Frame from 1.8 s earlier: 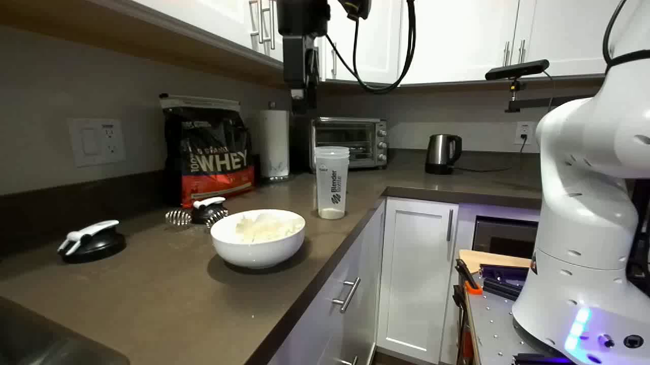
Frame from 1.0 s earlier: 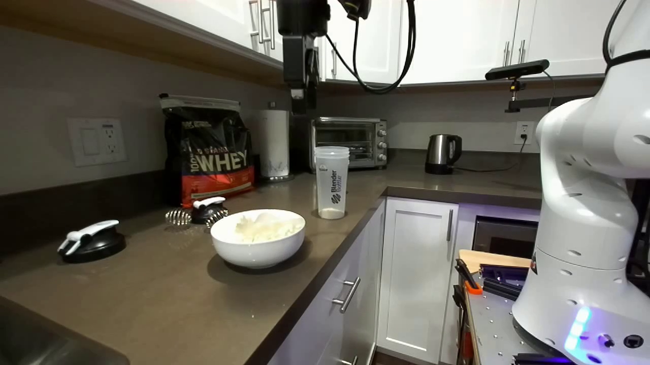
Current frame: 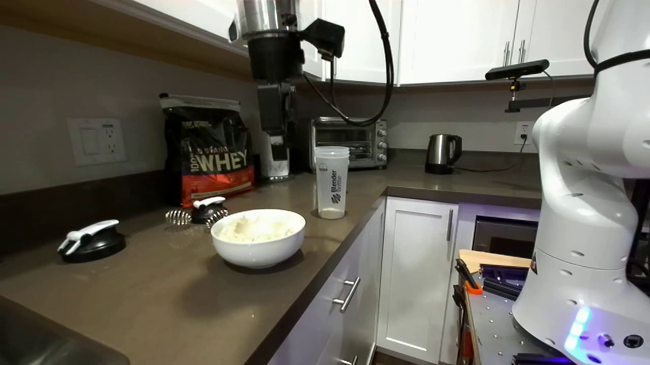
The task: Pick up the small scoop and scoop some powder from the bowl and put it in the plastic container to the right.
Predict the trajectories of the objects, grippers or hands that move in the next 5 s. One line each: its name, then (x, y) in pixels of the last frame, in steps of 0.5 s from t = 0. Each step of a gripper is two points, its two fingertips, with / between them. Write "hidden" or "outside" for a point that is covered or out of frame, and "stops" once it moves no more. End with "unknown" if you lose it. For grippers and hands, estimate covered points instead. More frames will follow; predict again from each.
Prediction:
gripper: (292, 148)/(281, 160) (280, 153)/(265, 163) (287, 161)/(275, 172) (281, 165)/(269, 178) (286, 181)/(275, 196) (300, 194)/(294, 208) (293, 196)/(289, 202) (295, 204)/(291, 214) (298, 216)/(297, 221) (298, 214)/(295, 222) (285, 209)/(281, 215)

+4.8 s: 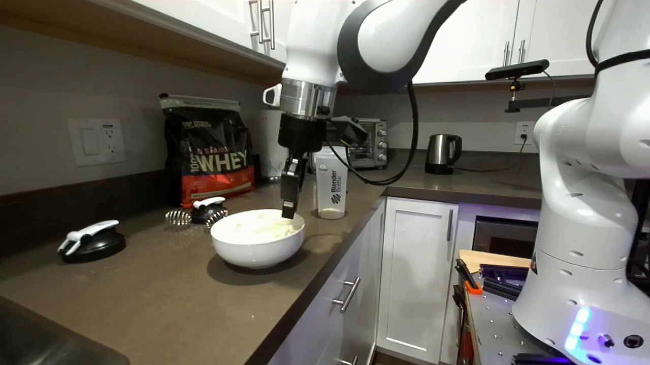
gripper: (291, 210)/(288, 218) (279, 208)/(274, 215) (279, 209)/(274, 216) (285, 212)/(281, 219) (287, 212)/(282, 220) (286, 211)/(282, 218) (289, 213)/(285, 220) (288, 214)/(284, 221) (287, 214)/(283, 221) (286, 219)/(283, 225) (287, 224)/(285, 228)

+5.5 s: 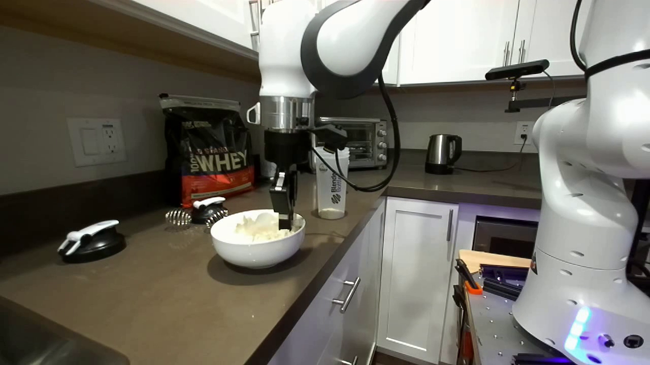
translucent plastic scoop: (273, 223) (273, 223) (272, 221) (271, 219) (270, 216) (270, 211) (271, 207) (271, 203) (269, 200) (267, 198) (253, 195)
gripper: (287, 226)/(285, 230) (285, 227)/(285, 228) (285, 226)/(284, 227) (284, 222)/(283, 223) (284, 218)/(284, 219) (286, 211)/(285, 212) (286, 204)/(285, 205) (287, 202)/(286, 203) (287, 198)/(286, 199) (284, 197)/(283, 198) (268, 195)/(267, 196)

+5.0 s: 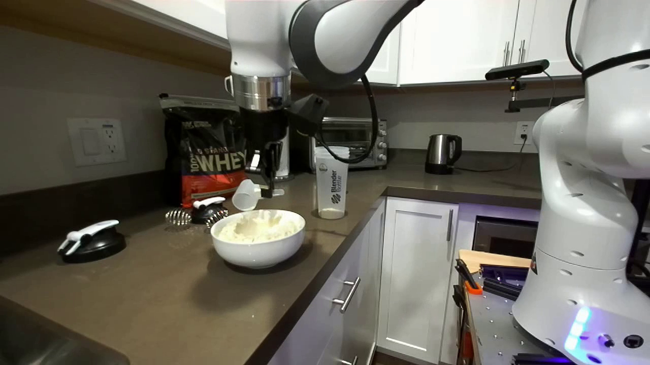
translucent plastic scoop: (253, 195) (247, 199) (246, 201) (247, 202) (248, 206) (247, 214) (247, 222) (248, 226) (248, 226) (249, 220) (253, 212)
gripper: (268, 195)/(267, 196) (262, 199)/(261, 201) (261, 201)/(260, 202) (262, 203)/(262, 204) (262, 204)/(262, 206) (261, 215)/(261, 217) (262, 222)/(262, 224) (262, 230)/(262, 233) (263, 231)/(262, 233) (264, 220)/(264, 222) (268, 211)/(267, 213)

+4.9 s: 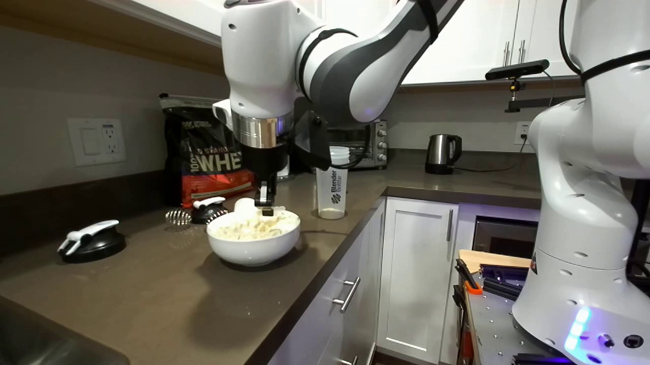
translucent plastic scoop: (253, 212) (253, 212) (253, 213) (253, 219) (253, 223) (253, 226) (252, 225) stops
gripper: (268, 211)/(267, 213) (267, 209)/(267, 211) (267, 211)/(267, 213) (268, 218)/(268, 220) (269, 225)/(268, 227) (266, 231)/(266, 233) (267, 228)/(266, 230) (267, 225)/(266, 226) (264, 227)/(263, 229) stops

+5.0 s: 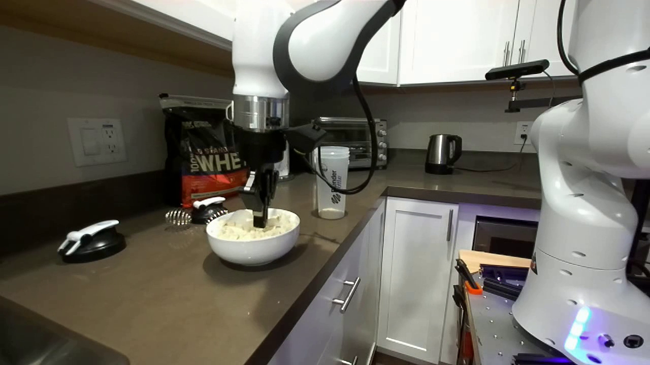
translucent plastic scoop: (248, 224) (254, 220) (259, 213) (254, 213) (250, 207) (250, 192) (256, 173) (265, 158) (274, 145) (283, 132) (294, 122)
gripper: (261, 225)/(260, 226) (270, 221)/(269, 222) (274, 211)/(273, 212) (271, 212)/(270, 213) (268, 209)/(266, 209) (265, 192)/(263, 192) (273, 173)/(272, 173) (279, 159)/(278, 158) (289, 150)/(288, 149) (297, 137)/(296, 136) (306, 125)/(305, 124)

